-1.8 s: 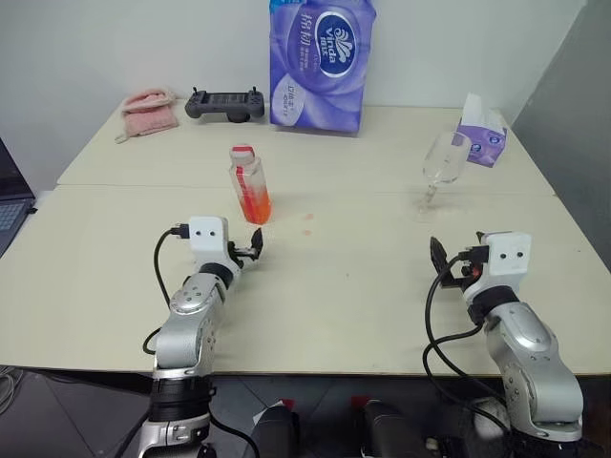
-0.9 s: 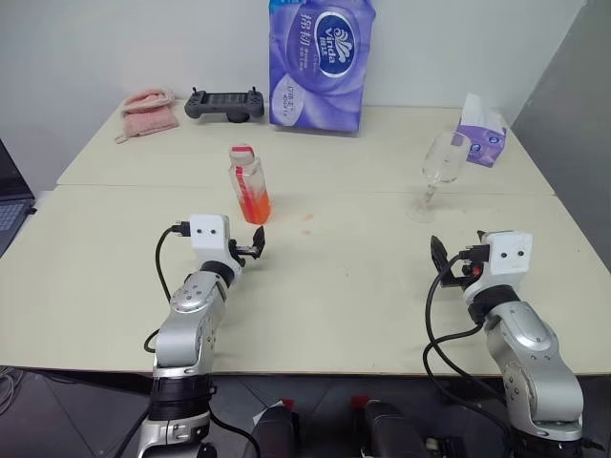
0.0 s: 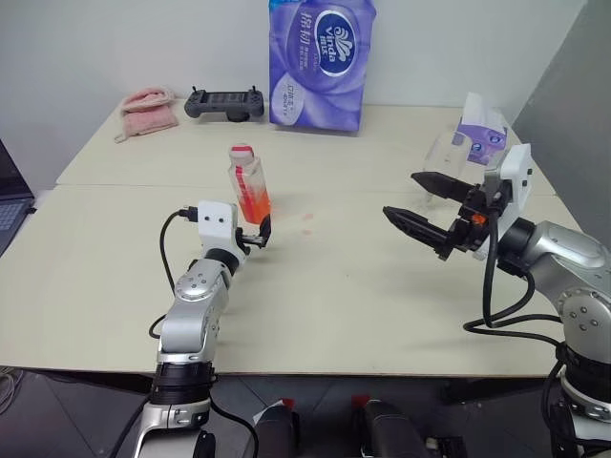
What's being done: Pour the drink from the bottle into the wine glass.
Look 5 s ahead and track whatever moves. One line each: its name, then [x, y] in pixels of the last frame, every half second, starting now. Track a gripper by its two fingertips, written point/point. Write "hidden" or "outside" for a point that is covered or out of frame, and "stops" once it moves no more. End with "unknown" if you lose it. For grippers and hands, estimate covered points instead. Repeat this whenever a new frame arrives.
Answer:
clear bottle with red stripe: [250, 188] [250, 188] [250, 188] [250, 188] [250, 188] [250, 188] [278, 203] [326, 227] [341, 235] [342, 236] [347, 253]
bottle cap with red stripe: [242, 153] [242, 153] [242, 153] [242, 153] [242, 153] [242, 153] [273, 167] [326, 190] [344, 198] [347, 198] [353, 216]
left gripper: [223, 211]/[269, 214] [221, 202]/[267, 205] [218, 194]/[264, 198] [221, 177]/[267, 181] [224, 161]/[270, 165] [228, 165]/[264, 168] [267, 179]/[291, 188] [329, 202]/[342, 221] [347, 206]/[360, 229] [351, 207]/[364, 231] [359, 226]/[370, 254]
right gripper: [383, 209]/[411, 175] [368, 214]/[396, 182] [368, 210]/[397, 180] [368, 211]/[399, 181] [368, 212]/[400, 182] [368, 211]/[401, 182] [356, 212]/[388, 183] [336, 214]/[367, 184] [330, 207]/[357, 182] [331, 202]/[351, 184] [343, 224]/[349, 197]

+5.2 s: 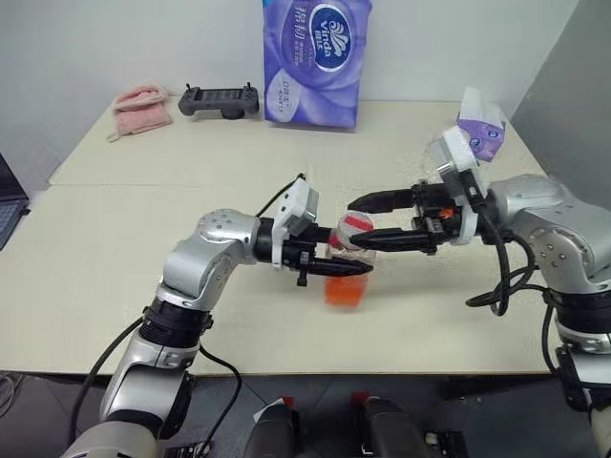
clear bottle with red stripe: [349, 264] [352, 248] [357, 241] [357, 241] [360, 243] [355, 235] [354, 235] [357, 239] stops
bottle cap with red stripe: [356, 227] [355, 210] [360, 200] [361, 201] [365, 202] [358, 193] [357, 194] [361, 198] [366, 199] [364, 197] [363, 196]
left gripper: [364, 239]/[373, 268] [365, 222]/[376, 246] [367, 213]/[378, 237] [369, 214]/[380, 238] [372, 217]/[383, 242] [368, 209]/[378, 233] [367, 209]/[377, 233] [370, 214]/[380, 238] [376, 216]/[387, 242] [374, 214]/[386, 239] [373, 212]/[383, 237]
right gripper: [349, 239]/[347, 206] [354, 217]/[386, 177] [337, 206]/[370, 177] [344, 207]/[363, 185] [375, 216]/[379, 180] [348, 203]/[380, 171] [344, 198]/[371, 175] [351, 205]/[366, 182] [387, 207]/[393, 176] [372, 210]/[391, 175] [357, 209]/[385, 174]

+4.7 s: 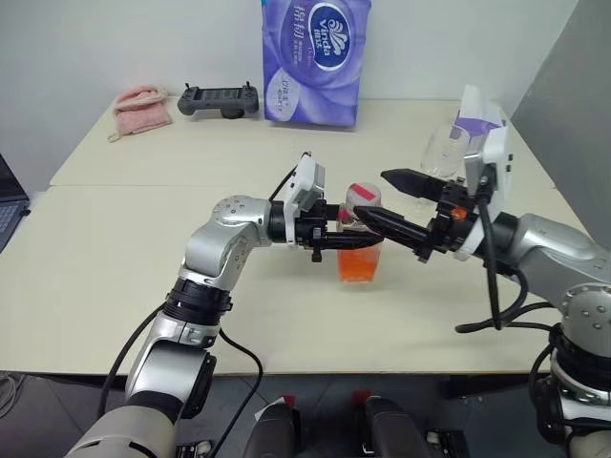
clear bottle with red stripe: [360, 239] [359, 237] [359, 236] [360, 235] [360, 233] [360, 233] [360, 233] [355, 227] [334, 210] [296, 198] [258, 187]
bottle cap with red stripe: [364, 197] [362, 195] [361, 194] [362, 193] [362, 190] [412, 229] [444, 258] [446, 265] [445, 265] [448, 266] [450, 267]
left gripper: [373, 213]/[384, 238] [373, 211]/[383, 236] [372, 210]/[383, 235] [372, 210]/[384, 235] [372, 208]/[383, 233] [372, 208]/[383, 233] [372, 208]/[384, 233] [366, 202]/[378, 225] [343, 185]/[356, 205] [295, 175]/[315, 188] [247, 165]/[274, 171]
right gripper: [353, 209]/[380, 174] [360, 208]/[388, 174] [361, 210]/[390, 175] [346, 212]/[372, 179] [342, 193]/[358, 175] [396, 229]/[416, 216] [423, 254]/[455, 244] [413, 248]/[453, 229] [405, 217]/[433, 183] [389, 208]/[416, 172] [373, 198]/[400, 160]

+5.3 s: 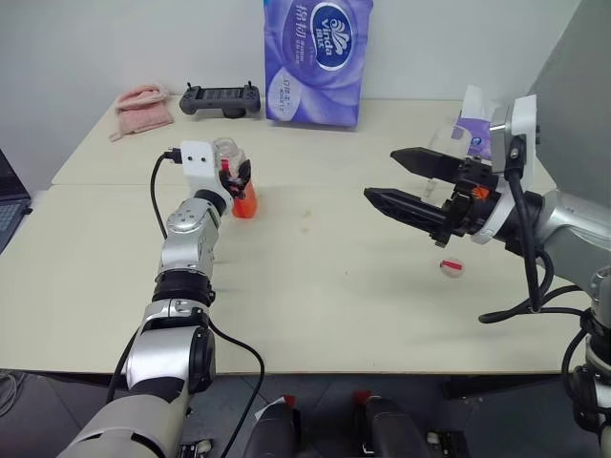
clear bottle with red stripe: [235, 179] [235, 179] [235, 179] [235, 179] [229, 180] stops
wine glass: [440, 167] [440, 167] [440, 167] [441, 168] [435, 166] [432, 166] [426, 165] [339, 167] [327, 186] [309, 188] [311, 187]
left gripper: [218, 159]/[249, 160] [207, 170]/[252, 173] [224, 202]/[266, 209] [283, 229]/[308, 256] [301, 202]/[325, 232] [299, 202]/[324, 233] [285, 205]/[312, 235] [221, 258]/[257, 279] [217, 255]/[253, 277] [210, 251]/[247, 272] [215, 242]/[252, 264]
right gripper: [364, 192]/[390, 154] [360, 195]/[386, 157] [369, 203]/[398, 171] [411, 222]/[449, 205] [405, 195]/[443, 186] [410, 183]/[426, 180] [410, 183]/[421, 179] [328, 184]/[340, 181] [318, 203]/[328, 198] [304, 206]/[314, 201] [299, 216]/[325, 200]

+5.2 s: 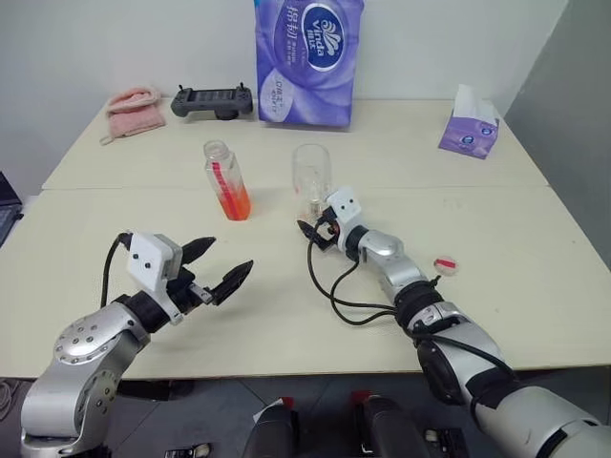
clear bottle with red stripe: [228, 180] [229, 180] [230, 180] [230, 180] [230, 180] [230, 180] [234, 161] [246, 129] [255, 128] [264, 127] [266, 124]
left gripper: [217, 239]/[254, 260] [200, 216]/[242, 231] [178, 192]/[224, 198] [193, 190]/[236, 197] [203, 188]/[242, 194] [209, 188]/[243, 192] [219, 167]/[249, 173] [236, 128]/[257, 144] [242, 115]/[255, 135] [247, 101]/[252, 126] [249, 95]/[252, 121]
right gripper: [297, 220]/[329, 199] [331, 234]/[358, 204] [359, 248]/[378, 207] [358, 244]/[381, 206] [358, 242]/[384, 205] [358, 235]/[386, 201] [358, 215]/[390, 182] [354, 185]/[393, 150] [350, 189]/[389, 154] [346, 193]/[385, 158] [351, 195]/[390, 162]

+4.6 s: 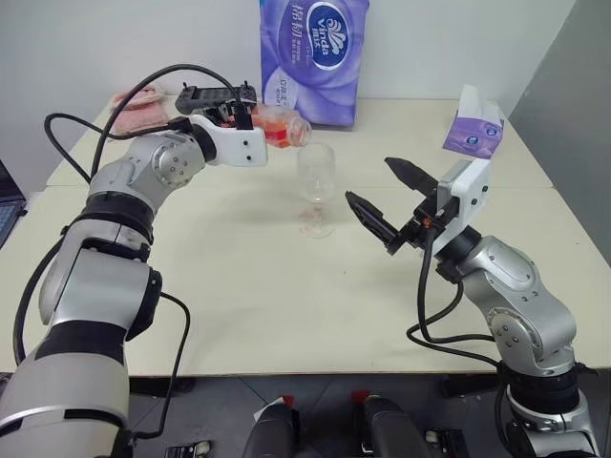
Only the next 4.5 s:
clear bottle with red stripe: [264, 125] [266, 124] [267, 120] [267, 117] [270, 114] [272, 110] [236, 129] [204, 156] [203, 177] [207, 183]
left gripper: [247, 99]/[252, 124] [249, 94]/[252, 120] [253, 91]/[253, 117] [255, 90]/[254, 114] [258, 87]/[257, 111] [261, 88]/[263, 112] [223, 130]/[245, 141] [191, 168]/[224, 168] [191, 186]/[223, 186] [191, 201]/[232, 201]
right gripper: [346, 192]/[385, 158] [352, 196]/[391, 163] [353, 192]/[392, 161] [353, 190]/[392, 160] [353, 192]/[392, 161] [353, 195]/[392, 165] [352, 224]/[385, 188] [348, 241]/[377, 199] [348, 240]/[377, 200] [351, 244]/[381, 207]

